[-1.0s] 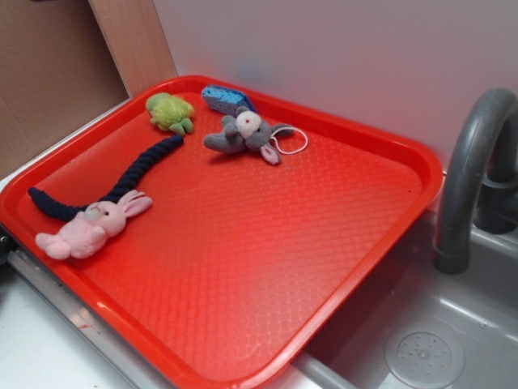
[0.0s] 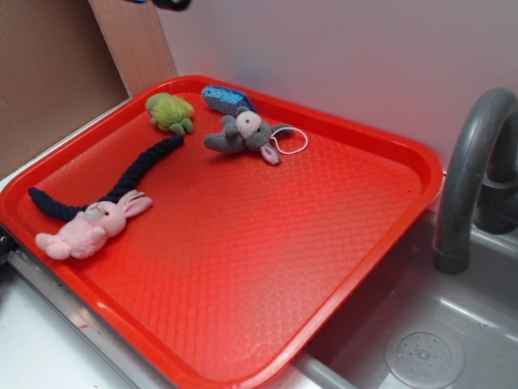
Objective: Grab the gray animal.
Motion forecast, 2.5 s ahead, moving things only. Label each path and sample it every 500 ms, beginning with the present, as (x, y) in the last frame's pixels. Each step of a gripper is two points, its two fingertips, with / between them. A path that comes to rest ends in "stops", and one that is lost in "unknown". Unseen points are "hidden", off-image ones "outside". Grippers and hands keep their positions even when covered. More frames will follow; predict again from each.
gray plush bunny: (246, 135) (246, 135) (248, 136) (252, 136) (251, 126) (237, 50)
blue sponge: (228, 101) (228, 101) (228, 102) (227, 103) (226, 110) (225, 113)
black robot gripper: (180, 10)/(168, 3) (204, 77)/(197, 63) (223, 136)/(218, 107) (235, 161)/(231, 129) (236, 152)/(233, 129) (228, 71)/(225, 56)

